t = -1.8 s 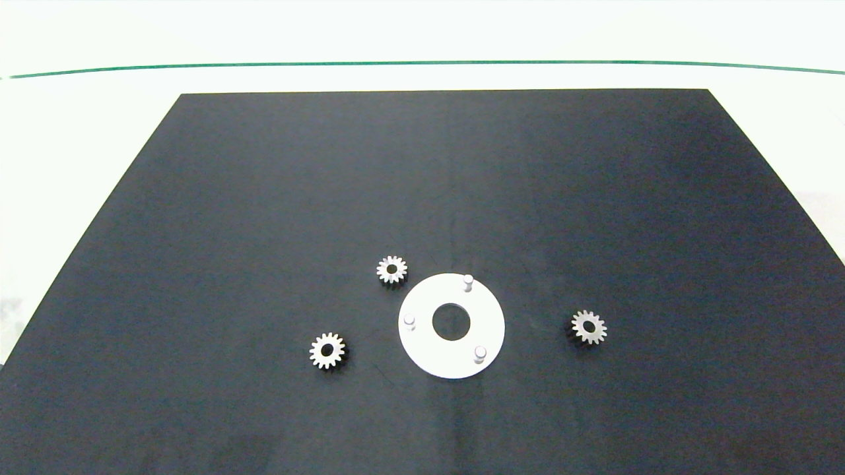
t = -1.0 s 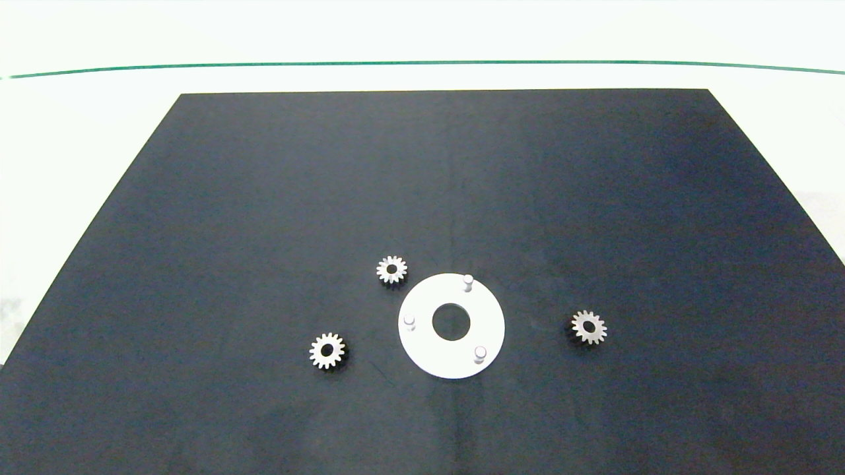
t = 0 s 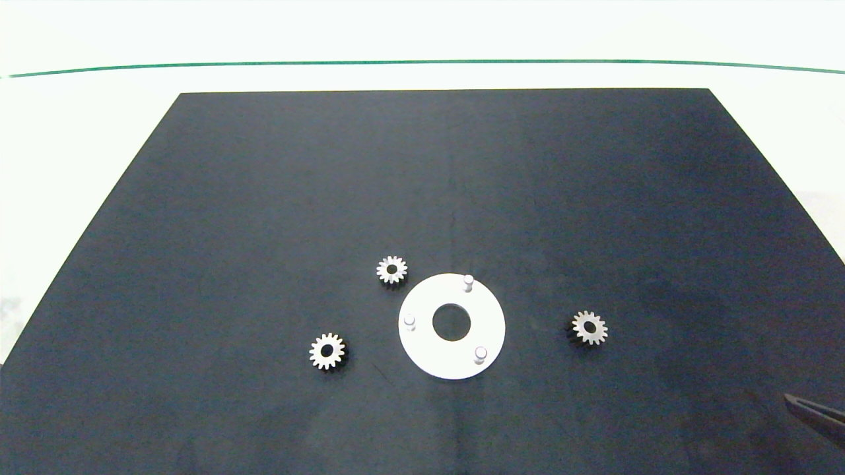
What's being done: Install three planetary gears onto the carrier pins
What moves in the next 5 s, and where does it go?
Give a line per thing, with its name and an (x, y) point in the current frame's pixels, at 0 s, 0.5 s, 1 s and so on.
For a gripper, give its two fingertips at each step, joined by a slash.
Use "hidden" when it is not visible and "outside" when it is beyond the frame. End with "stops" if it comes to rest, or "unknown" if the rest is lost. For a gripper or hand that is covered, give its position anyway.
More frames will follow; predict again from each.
robot's right gripper: (801, 397)/outside (677, 364)/(739, 312) (609, 354)/(661, 303) (574, 339)/(624, 290) (574, 340)/(616, 297) (566, 337)/(600, 303) (570, 334)/(596, 307) (573, 330)/(592, 311) (577, 329)/(589, 317) (584, 332)/(589, 326) (588, 330)/(593, 324)

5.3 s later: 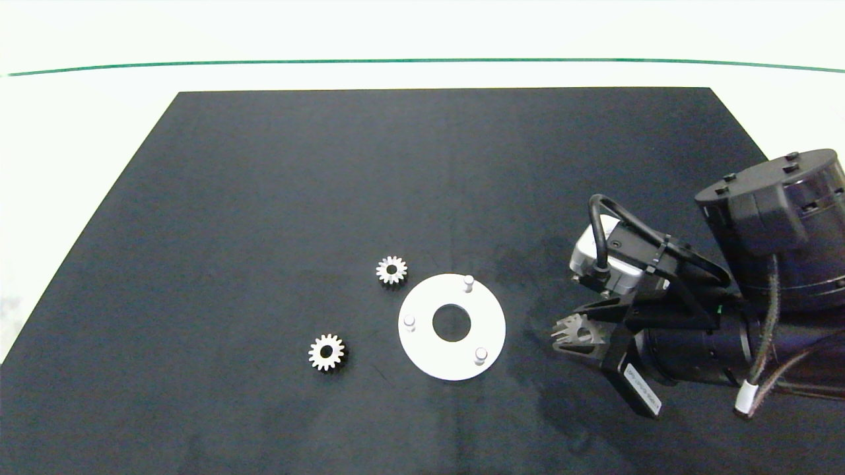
small silver gear: (577, 335) (522, 346) (488, 347) (485, 349) (483, 349) (482, 348) (481, 347) (484, 350) stops
robot's right gripper: (570, 327)/(576, 319) (514, 339)/(519, 331) (483, 340)/(488, 332) (480, 343)/(485, 335) (474, 339)/(479, 332) (472, 340)/(477, 332) (475, 342)/(480, 335) (481, 343)/(486, 336) (461, 373)/(504, 306) (445, 324)/(497, 261) (416, 263)/(475, 211)

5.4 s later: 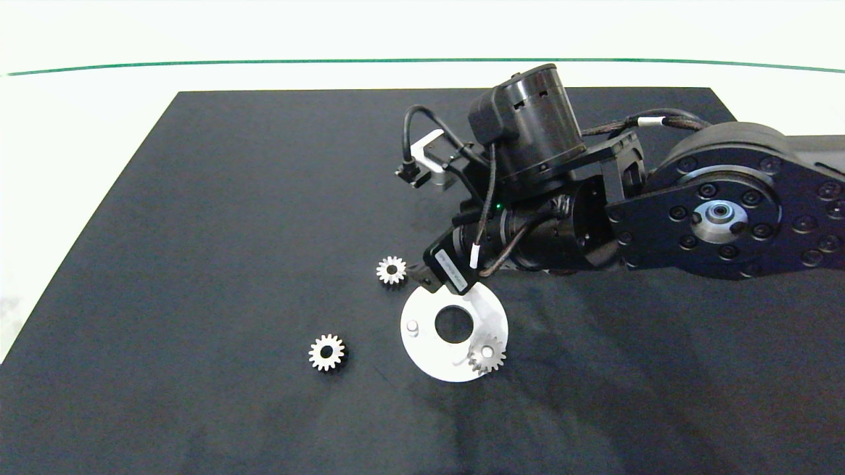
robot's left gripper: outside outside outside outside (23, 391)/(116, 465) (145, 358)/(216, 429) (223, 340)/(284, 398) (252, 337)/(308, 393) (267, 331)/(323, 383) (282, 332)/(339, 383) (297, 339)/(345, 383)
robot's right gripper: (414, 263)/(471, 214) (401, 275)/(455, 224) (466, 267)/(527, 215) (715, 315)/(797, 252) outside outside stops

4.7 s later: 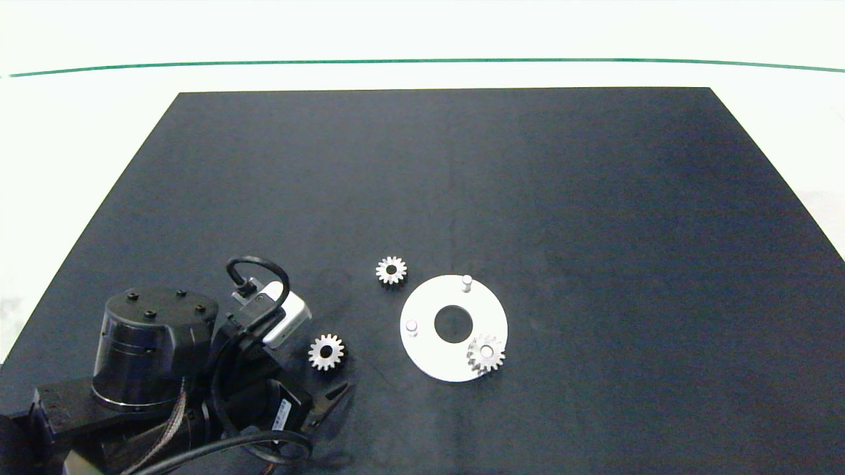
small silver gear: (327, 352) (327, 352) (327, 352) (327, 352) (326, 349) (324, 344) (336, 339) (363, 333) (389, 327) (405, 332) (411, 332)
robot's left gripper: (290, 336)/(344, 384) (301, 339)/(346, 379) (307, 339)/(343, 371) (309, 345)/(337, 369) (314, 350)/(333, 366) (320, 348)/(330, 357) (329, 342)/(335, 349) (364, 326)/(371, 333) (384, 327)/(391, 334) (400, 332)/(406, 339) (407, 327)/(413, 334)

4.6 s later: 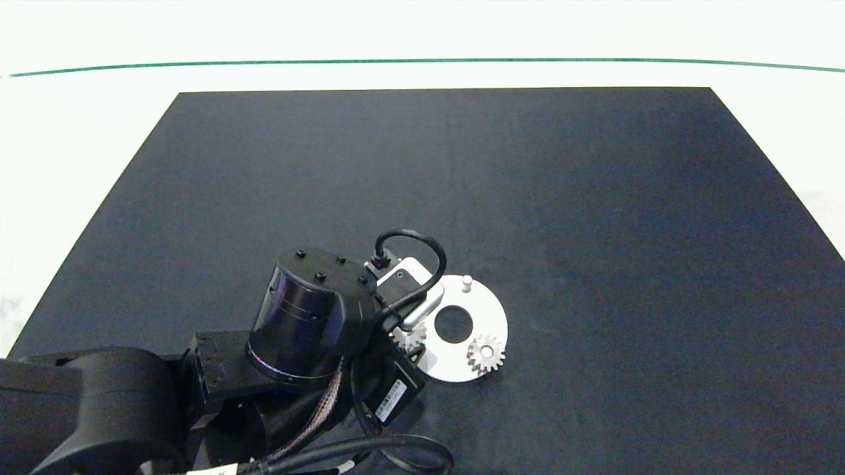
robot's left gripper: (402, 331)/(408, 338) (406, 327)/(413, 334) (405, 324)/(412, 331) (402, 321)/(408, 328) (403, 325)/(409, 332) (406, 319)/(416, 330) (384, 297)/(439, 355) (381, 262)/(440, 321) (375, 231)/(430, 280) (363, 240)/(414, 285) (369, 249)/(411, 287)

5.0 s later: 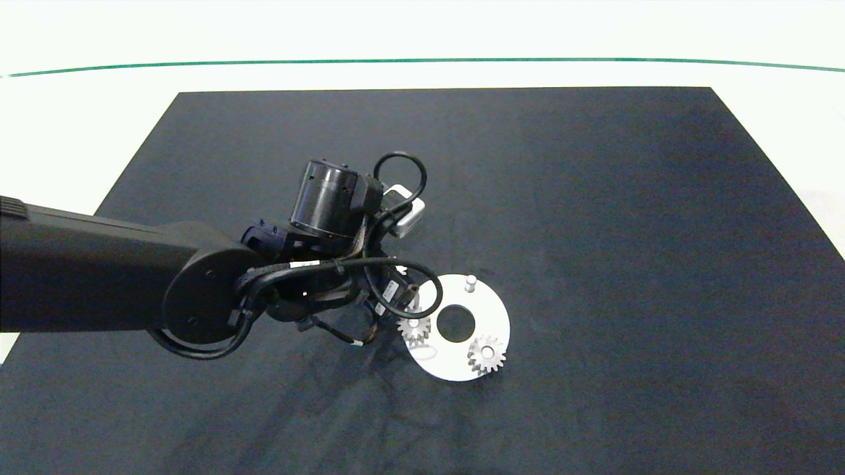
small silver gear: (392, 270) (392, 270) (392, 270) (390, 268) (389, 268) (389, 266) (394, 261) (428, 263) (469, 283) (471, 276) (470, 271)
robot's left gripper: (369, 249)/(411, 287) (372, 257)/(406, 288) (374, 261)/(401, 285) (378, 266)/(396, 283) (380, 270)/(391, 280) (383, 272)/(388, 276) (384, 259)/(388, 263) (427, 270)/(432, 275) (465, 285)/(470, 291) (462, 280)/(466, 285) (463, 269)/(468, 274)

